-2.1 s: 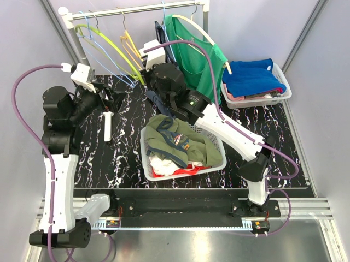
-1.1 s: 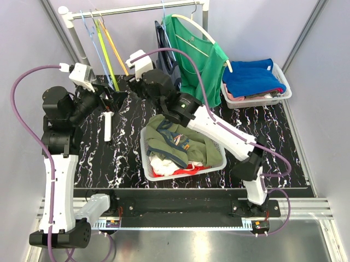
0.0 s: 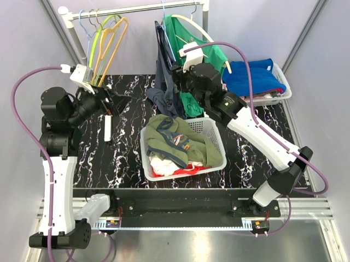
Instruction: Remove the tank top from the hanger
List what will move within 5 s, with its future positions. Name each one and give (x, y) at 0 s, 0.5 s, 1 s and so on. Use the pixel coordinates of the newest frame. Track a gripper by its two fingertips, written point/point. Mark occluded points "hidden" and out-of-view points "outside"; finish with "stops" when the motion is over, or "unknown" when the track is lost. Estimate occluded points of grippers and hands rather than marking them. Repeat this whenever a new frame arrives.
navy printed tank top: (167, 80) (166, 80) (166, 79) (169, 75) (179, 75) (188, 64) (188, 73) (206, 87) (195, 114) (183, 143) (183, 148)
light blue wire hanger: (168, 43) (167, 42) (166, 39) (175, 32) (188, 30) (211, 16) (214, 31) (241, 40) (208, 71) (172, 103) (167, 114)
robot's left gripper: (112, 91)/(130, 96) (113, 91)/(131, 97) (113, 91)/(131, 97) (113, 91)/(131, 97) (116, 91)/(133, 97) (119, 91)/(135, 99) (119, 91)/(135, 98) (119, 91)/(135, 98) (117, 90)/(133, 100) (133, 97)/(140, 117) (140, 101)/(143, 122)
robot's right gripper: (174, 76)/(189, 70) (173, 78)/(183, 74) (180, 71)/(180, 71) (189, 55)/(189, 55) (208, 65)/(208, 65) (246, 54)/(246, 54) (259, 69)/(259, 69) (293, 84)/(293, 84) (233, 108)/(233, 108) (216, 114)/(216, 114) (209, 121)/(209, 121)

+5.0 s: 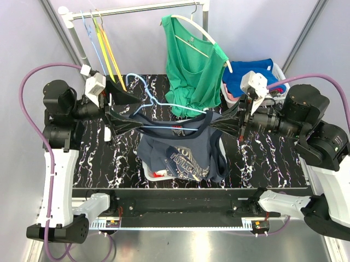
navy printed tank top: (183, 148) (180, 147) (178, 141) (176, 135) (175, 133) (175, 134) (175, 134) (175, 135) (175, 135) (179, 134) (181, 136)
light blue wire hanger: (167, 114) (162, 112) (159, 106) (156, 96) (155, 95) (156, 96) stops
light blue wire hanger: (97, 55) (101, 57) (102, 57) (104, 57) (105, 57) (105, 57) (104, 57) (102, 57) (101, 57) stops
robot's left gripper: (140, 101)/(143, 122) (142, 113)/(142, 114) (141, 109)/(141, 110) (136, 99)/(136, 100) (135, 99)/(136, 100) (137, 101)/(137, 102) (137, 102)/(137, 103) stops
robot's right gripper: (209, 121)/(209, 121) (205, 118)/(205, 118) (203, 111)/(216, 99) (228, 105)/(241, 98) (196, 107)/(206, 102) (191, 100)/(201, 94) (197, 98)/(210, 93) (201, 107)/(214, 101) (199, 106)/(205, 104) (207, 102)/(207, 102) (231, 91)/(231, 91)

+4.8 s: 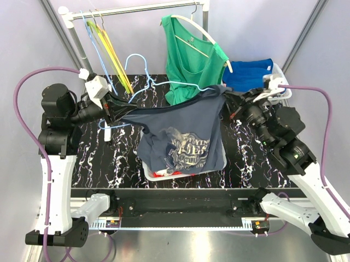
navy printed tank top: (182, 134) (180, 138) (179, 141) (179, 144) (178, 148) (178, 148) (179, 147) (179, 148) (180, 149) (179, 148) (178, 146)
light blue wire hanger: (156, 98) (156, 98) (157, 102) (159, 107) (161, 113) (166, 115) (181, 114) (195, 119) (207, 128) (216, 129) (251, 117)
lime green hanger: (110, 55) (109, 55) (108, 55) (107, 55) (106, 55) (103, 55) stops
light blue wire hanger: (100, 57) (99, 56) (98, 56) (97, 56) (96, 56) (94, 56) stops
robot's left gripper: (136, 104)/(136, 105) (136, 105)/(136, 105) (136, 103)/(137, 104) (140, 109)/(140, 110) (142, 116)/(142, 116) (142, 116)/(143, 117) (139, 104)/(144, 124) (145, 119)/(149, 132) (152, 125)/(155, 138) (158, 132)/(158, 132) (153, 110)/(153, 110)
robot's right gripper: (225, 91)/(225, 91) (231, 99)/(231, 99) (209, 117)/(219, 110) (222, 113)/(235, 96) (204, 115)/(210, 101) (210, 118)/(210, 118) (221, 122)/(221, 122) (234, 130)/(234, 130) (248, 139)/(248, 139) (255, 145)/(255, 145) (280, 137)/(280, 137)

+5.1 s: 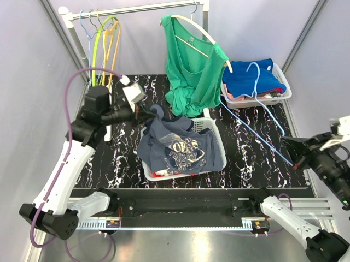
light blue wire hanger: (258, 115) (225, 109) (188, 72) (177, 54) (152, 45) (148, 44) (145, 40) (140, 42) (136, 44) (132, 47) (130, 49)
lime green hanger: (101, 55) (101, 55) (101, 54) (102, 54) (102, 52) (102, 51) (102, 51) (104, 52) (106, 53) (108, 54) (110, 54)
light blue wire hanger: (92, 56) (92, 56) (92, 56) (92, 56) (92, 56) (92, 56) (92, 56) (94, 56) (97, 56) (99, 57) (102, 57)
robot's left gripper: (157, 116)/(157, 116) (172, 160)/(172, 161) (162, 158)/(166, 176) (156, 119)/(165, 141) (123, 86)/(142, 107) (68, 57)/(102, 67) (56, 56)/(90, 60) (59, 59)/(93, 63) (62, 61)/(95, 65) (67, 63)/(99, 68) (77, 66)/(108, 73)
robot's right gripper: (283, 136)/(283, 136) (248, 121)/(248, 121) (221, 87)/(221, 87) (201, 63)/(201, 63) (175, 54)/(175, 54) (167, 57)/(167, 57) (164, 55)/(164, 55) (157, 63)/(157, 63) (134, 80)/(146, 73) (163, 65)/(179, 58) (226, 40)/(246, 37)

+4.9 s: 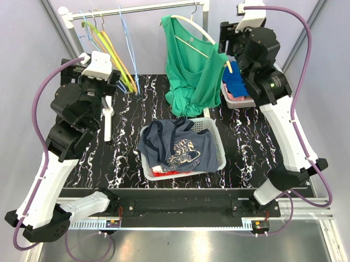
light blue wire hanger: (129, 49) (131, 50) (133, 50) (132, 50) (132, 51) (132, 50) (131, 49) (129, 50) (127, 51) (126, 57) (133, 59)
green tank top: (193, 71) (192, 71) (191, 71) (190, 70) (189, 70) (190, 70) (190, 70) (187, 68) (184, 66) (191, 69) (194, 74)
cream wooden hanger: (197, 38) (197, 38) (196, 38) (194, 37) (193, 36) (194, 36) (194, 37) (192, 34) (189, 31) (197, 35) (197, 39)
orange plastic hanger: (114, 57) (115, 55) (115, 53) (117, 54) (118, 55) (113, 52) (108, 50) (106, 50) (103, 49) (102, 57) (116, 60)
lime green hanger: (109, 55) (111, 52) (112, 50) (111, 52) (110, 53) (108, 52) (105, 51) (100, 50) (95, 50) (95, 56) (109, 59)
light blue wire hanger: (101, 57) (103, 56) (105, 55) (103, 56) (101, 56) (98, 55) (96, 53) (91, 53) (86, 53) (87, 58) (99, 62)
white and metal clothes rack: (143, 57) (143, 57) (143, 57) (143, 57) (143, 57) (143, 57) (143, 57) (142, 57) (141, 57) (151, 64) (160, 66)
robot's left gripper: (74, 65)/(105, 71) (86, 69)/(115, 78) (89, 72)/(117, 81) (89, 72)/(117, 81) (90, 72)/(118, 81) (91, 72)/(119, 82) (91, 74)/(118, 84) (89, 74)/(117, 84) (89, 75)/(117, 85) (86, 77)/(114, 86) (83, 78)/(111, 87)
robot's right gripper: (223, 33)/(244, 30) (224, 55)/(238, 52) (223, 48)/(235, 45) (207, 55)/(224, 48) (208, 57)/(224, 50) (215, 48)/(233, 39) (212, 55)/(220, 50) (214, 50)/(216, 50) (206, 46)/(208, 46) (225, 55)/(227, 54) (214, 61)/(216, 60)

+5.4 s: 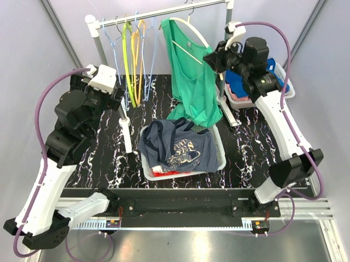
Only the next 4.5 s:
light blue wire hanger: (144, 57) (147, 54) (150, 53) (149, 57) (149, 59) (147, 62) (143, 60) (139, 60) stops
green tank top: (193, 79) (183, 80) (179, 82) (195, 80) (208, 76) (224, 72) (212, 89) (200, 123) (195, 143) (191, 146)
cream wooden hanger: (192, 43) (177, 46) (173, 48) (201, 45) (221, 39) (247, 29) (222, 46) (199, 92) (183, 124) (178, 131)
orange plastic hanger: (137, 57) (140, 58) (142, 59) (140, 61) (142, 61) (140, 64) (136, 63) (135, 63) (133, 63) (133, 61)
lime green hanger: (130, 60) (133, 59) (135, 59) (135, 59) (138, 59) (134, 62) (129, 63) (128, 63) (124, 62) (123, 59)
robot's left gripper: (86, 78)/(114, 87) (88, 76)/(115, 86) (88, 76)/(116, 85) (87, 76)/(115, 85) (89, 76)/(117, 86) (89, 76)/(117, 86) (90, 77)/(117, 86) (94, 82)/(121, 96) (112, 107)/(131, 131) (136, 114)/(145, 143)
robot's right gripper: (205, 58)/(207, 57) (179, 58)/(180, 58) (191, 65)/(193, 64) (215, 59)/(217, 58) (234, 63)/(236, 62) (278, 66)/(280, 65) (259, 79)/(261, 77) (233, 118)/(234, 116) (225, 139)/(225, 137) (222, 139)/(222, 137)

